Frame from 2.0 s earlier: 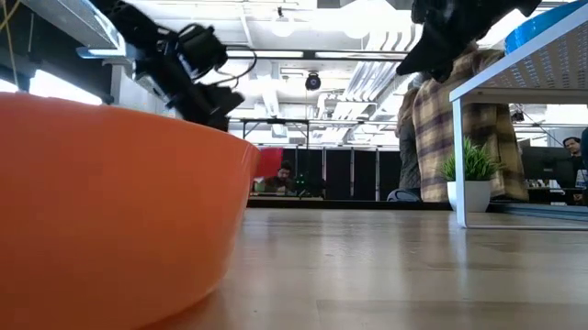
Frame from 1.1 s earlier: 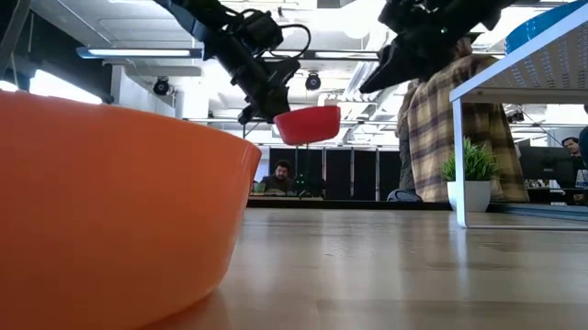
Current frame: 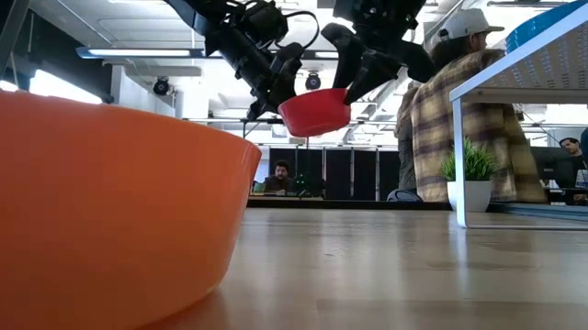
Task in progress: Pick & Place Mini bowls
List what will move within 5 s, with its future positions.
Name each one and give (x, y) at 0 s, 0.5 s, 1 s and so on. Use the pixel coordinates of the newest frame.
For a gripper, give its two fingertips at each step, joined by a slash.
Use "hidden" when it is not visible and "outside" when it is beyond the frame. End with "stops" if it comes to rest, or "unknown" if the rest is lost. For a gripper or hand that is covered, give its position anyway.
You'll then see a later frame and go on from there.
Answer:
red mini bowl: (315, 112) (318, 111) (325, 109) (343, 99) (386, 45) (420, 0) hidden hidden hidden hidden hidden
robot's left gripper: (303, 122)/(303, 122) (308, 118)/(308, 118) (305, 108)/(310, 100) (297, 87)/(299, 83) (266, 92)/(266, 92) (265, 90)/(265, 90) (269, 72)/(269, 72) stops
robot's right gripper: (345, 104)/(334, 98) (345, 104)/(344, 103) (345, 105)/(344, 105) (351, 101)/(351, 101) (389, 17)/(389, 17) outside outside outside outside outside outside

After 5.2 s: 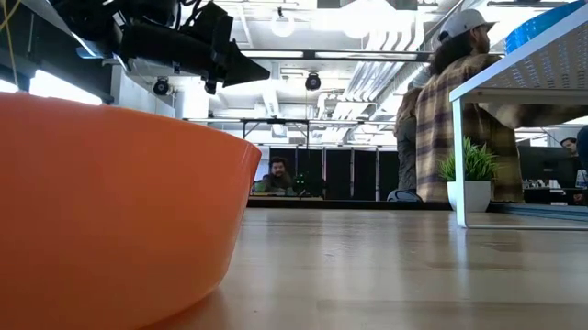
robot's left gripper: (269, 74)/(269, 74) (270, 73)/(270, 73) (271, 72)/(271, 72) (268, 84)/(268, 84) (247, 99)/(247, 99) (190, 89)/(189, 88) (81, 102)/(46, 81) outside outside outside (117, 139)/(117, 139)
robot's right gripper: outside outside outside outside (352, 34)/(352, 34) (334, 44)/(334, 44) stops

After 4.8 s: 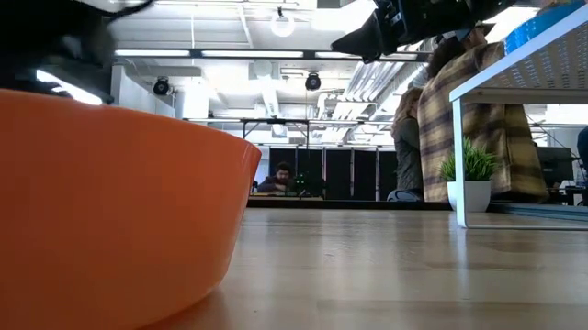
red mini bowl: hidden (256, 149) (270, 164) (284, 182) (284, 200) (283, 201) (283, 201) (283, 201) (290, 180) hidden hidden
robot's left gripper: outside (224, 146)/(224, 146) (254, 182)/(254, 182) (260, 178)/(264, 176) (260, 180)/(261, 180) (261, 141)/(261, 141) (221, 124)/(221, 123) (212, 126)/(212, 126) stops
robot's right gripper: (332, 47)/(332, 47) (332, 47)/(332, 47) (333, 50)/(333, 50) (334, 52)/(334, 52) (334, 57)/(334, 57) (330, 68)/(330, 70) (305, 137)/(312, 143) (293, 186)/(301, 189) (294, 200)/(295, 200) (314, 109)/(314, 109) outside

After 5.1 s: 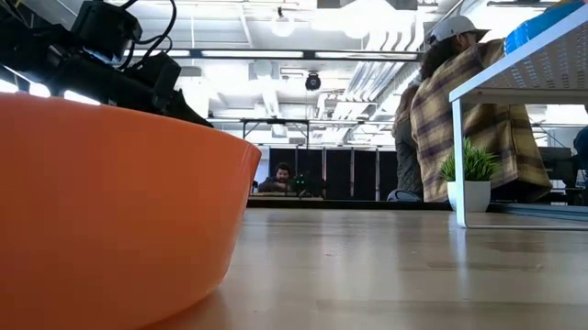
robot's left gripper: (212, 126)/(212, 126) (212, 126)/(212, 126) (212, 127)/(212, 127) (211, 128)/(211, 128) (210, 130)/(210, 130) (210, 130)/(210, 130) (217, 117)/(217, 117) (216, 96)/(216, 96) (224, 95)/(224, 94) (149, 88)/(138, 55) (63, 180)/(61, 160)
robot's right gripper: outside outside outside outside outside outside outside outside (375, 23)/(375, 23) (374, 30)/(374, 30) (375, 35)/(375, 35)

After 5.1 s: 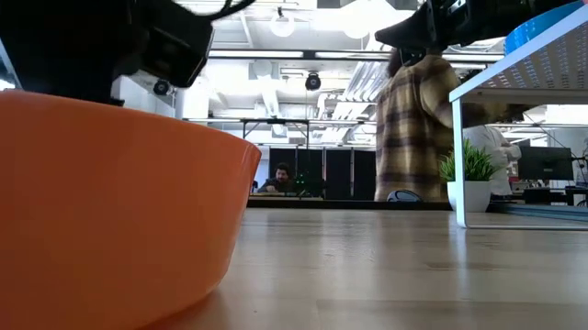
orange mini bowl: (99, 213) (99, 215) (240, 188) (305, 176) (342, 170) (340, 169) (343, 161) (344, 156) (341, 151) (341, 130) (341, 115)
robot's left gripper: (55, 190)/(56, 173) (74, 188)/(74, 187) (218, 172)/(218, 172) (308, 173)/(308, 173) (319, 176)/(319, 176) (319, 175)/(319, 175) (322, 172)/(322, 172) (326, 167)/(326, 167) (324, 161)/(326, 157) (311, 122)/(314, 116) (298, 102)/(299, 101)
robot's right gripper: (376, 36)/(376, 36) (376, 36)/(376, 36) (376, 42)/(376, 42) (373, 51)/(373, 51) (386, 74)/(385, 75) (389, 106)/(375, 109) (378, 135)/(362, 133) (380, 146)/(369, 144) (374, 139)/(374, 139) (371, 123)/(371, 123) (368, 60)/(368, 60)

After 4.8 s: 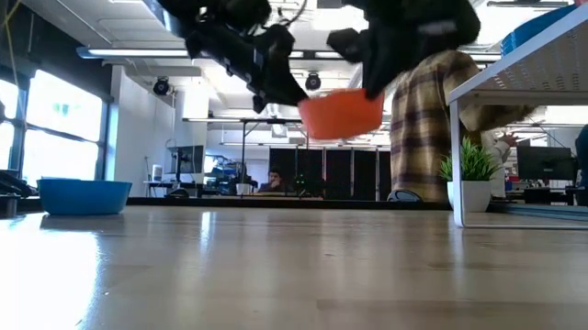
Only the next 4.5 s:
orange mini bowl: (341, 115) hidden hidden hidden hidden (586, 0) stops
robot's left gripper: (308, 107)/(309, 106) (275, 101)/(275, 100) (262, 110)/(262, 110) (263, 108)/(263, 108) (263, 108)/(263, 108) (263, 108)/(263, 108) (250, 116)/(250, 116) (188, 130)/(188, 130) (125, 148)/(125, 148) (126, 161)/(131, 157)
robot's right gripper: (370, 105)/(370, 105) outside outside outside outside outside outside outside (370, 7)/(370, 7) (372, 1)/(372, 1)

